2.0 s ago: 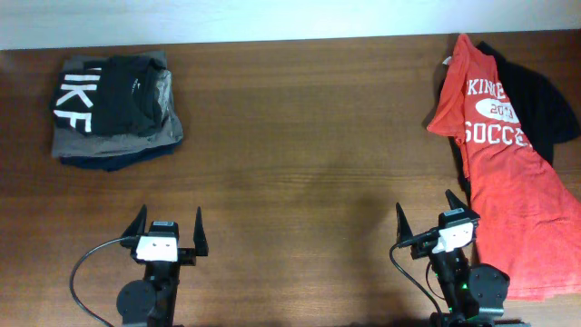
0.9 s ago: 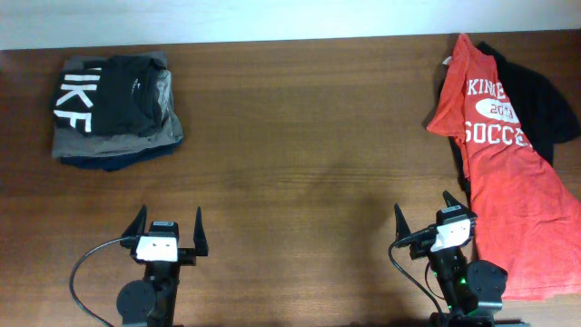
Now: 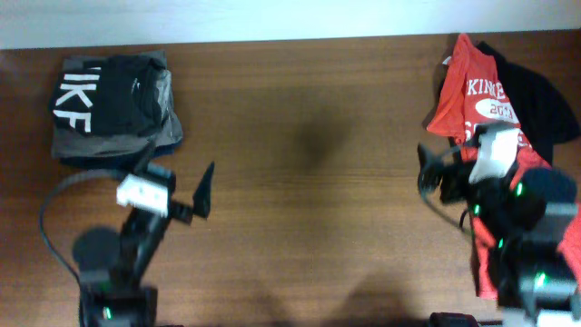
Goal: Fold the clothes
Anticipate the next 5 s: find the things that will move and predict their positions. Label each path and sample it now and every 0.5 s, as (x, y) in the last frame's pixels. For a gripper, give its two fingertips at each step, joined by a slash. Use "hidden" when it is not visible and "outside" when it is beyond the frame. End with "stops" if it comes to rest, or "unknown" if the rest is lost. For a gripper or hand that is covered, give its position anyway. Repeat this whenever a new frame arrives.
red t-shirt: (516, 185) (516, 185) (516, 185) (516, 185) (516, 185) (515, 169) (463, 162) (399, 158) (335, 153) (322, 157) (322, 157)
robot's left gripper: (157, 141)/(212, 162) (192, 91)/(229, 102) (199, 103)/(233, 111) (197, 103)/(232, 111) (196, 103)/(231, 111) (195, 90)/(228, 99) (181, 56)/(219, 71) (152, 72)/(198, 85) (194, 97)/(231, 110) (262, 145)/(280, 163) (275, 140)/(295, 153)
robot's right gripper: (419, 145)/(472, 134) (411, 107)/(457, 100) (446, 70)/(489, 79) (460, 92)/(490, 104) (477, 101)/(478, 101) (501, 61)/(501, 61) (425, 31)/(425, 30) (340, 65)/(340, 65) (312, 49)/(324, 44) (370, 61)/(407, 57) (371, 65)/(409, 60)

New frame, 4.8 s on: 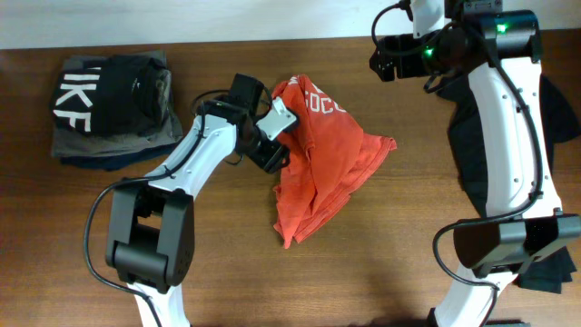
red t-shirt: (322, 157) (322, 157) (322, 157) (322, 157) (320, 153) (316, 145) (303, 132) (284, 103) (289, 93) (293, 83) (279, 95)
robot's left gripper: (270, 146)/(288, 162) (276, 146)/(296, 155) (277, 149)/(293, 153) (288, 148)/(294, 150) (290, 138)/(290, 138) (268, 24)/(268, 24) outside outside outside outside outside
robot's right gripper: (371, 64)/(408, 59) (371, 66)/(409, 62) (373, 66)/(411, 62) (373, 69)/(411, 65) (374, 70)/(411, 66) (374, 83)/(411, 78) (335, 98)/(368, 84) (267, 96)/(302, 77) (286, 97)/(320, 90) (368, 42)/(396, 43) (411, 60)/(444, 64)

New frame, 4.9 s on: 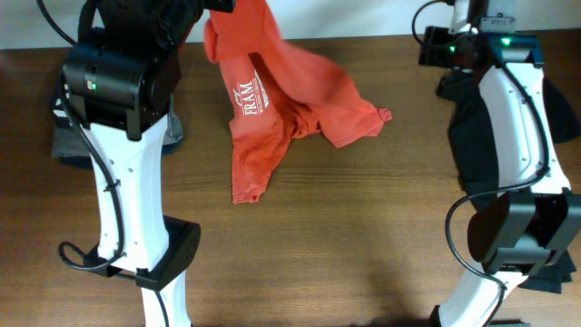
red t-shirt: (279, 94) (278, 97) (277, 99) (277, 100) (276, 99) (274, 99) (300, 90) (245, 169) (264, 162) (279, 148) (275, 147)
robot's left gripper: outside outside outside outside outside outside outside outside (94, 5)/(94, 5) (173, 14)/(173, 14) (193, 16)/(193, 16)
robot's right gripper: (418, 50)/(449, 53) (351, 114)/(383, 106) (324, 132)/(349, 120) (318, 145)/(340, 132) (332, 135)/(339, 131) (349, 109)/(349, 109) (469, 28)/(470, 28) (554, 96)/(555, 96) (500, 131)/(501, 131) (436, 121)/(436, 121) (428, 117)/(430, 117)

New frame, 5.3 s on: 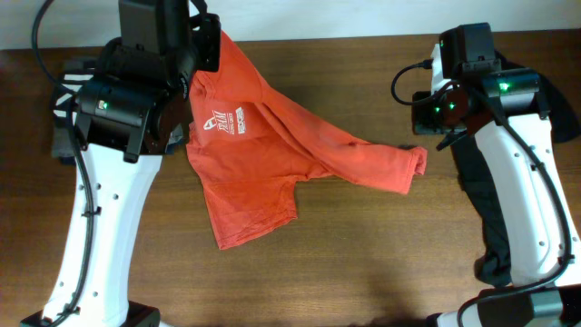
red t-shirt: (272, 149) (272, 149) (272, 149) (272, 149) (278, 146) (292, 141) (290, 147) (280, 152) stops
robot's left gripper: (192, 16)/(192, 16) (192, 14)/(192, 14) (192, 14)/(192, 14) (192, 14)/(192, 14) (192, 14)/(192, 14) (186, 10)/(186, 10) (181, 8)/(181, 8) (182, 13)/(182, 13) (199, 20)/(199, 20) stops
robot's right gripper: (427, 117)/(428, 117) (409, 154)/(421, 153) (390, 193)/(406, 196) (392, 187)/(408, 192) (400, 188)/(401, 188) (467, 102)/(467, 102) (455, 138)/(456, 138) (424, 177)/(425, 177) (413, 185)/(415, 186) (415, 168)/(428, 171) (410, 179)/(424, 182)

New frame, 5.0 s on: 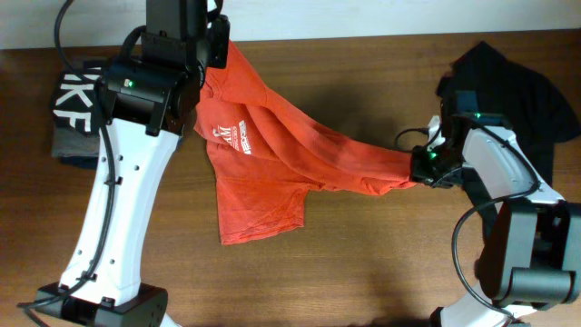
red t-shirt: (280, 154) (277, 153) (278, 153) (261, 134) (255, 151) (264, 222) (295, 202) (313, 167) (313, 163) (312, 161) (307, 169)
robot's left gripper: (199, 19)/(199, 19) (199, 20)/(199, 20) (199, 19)/(199, 19) (171, 8)/(171, 8) outside outside (116, 33)/(116, 33) (195, 7)/(195, 7) (219, 19)/(219, 19) (218, 50)/(218, 50) (187, 73)/(187, 73)
robot's right gripper: (410, 179)/(424, 182) (411, 171)/(412, 171) (416, 167)/(417, 167) (470, 103)/(470, 103) (576, 135)/(577, 135) outside (540, 94)/(541, 94) (459, 61)/(460, 61) (422, 59)/(423, 59) (422, 93)/(422, 93) (451, 108)/(452, 108)

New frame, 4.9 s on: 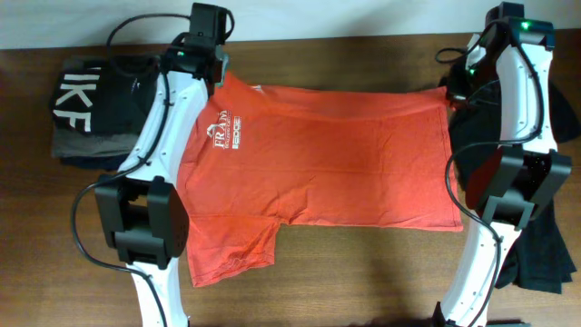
robot's left gripper: (194, 63)/(194, 63) (190, 93)/(190, 93) (191, 106)/(191, 106) (168, 116)/(186, 120) (153, 108)/(191, 114) (136, 118)/(184, 113) (169, 157)/(214, 152) (192, 223)/(226, 210) (203, 265)/(232, 253) (193, 287)/(226, 276) (206, 277)/(238, 264)
robot's right gripper: (451, 105)/(451, 105) (452, 115)/(453, 115) (452, 134)/(452, 135) (453, 145)/(467, 149) (451, 145)/(472, 152) (484, 138)/(520, 148) (445, 200)/(474, 214) (444, 204)/(469, 221) stops

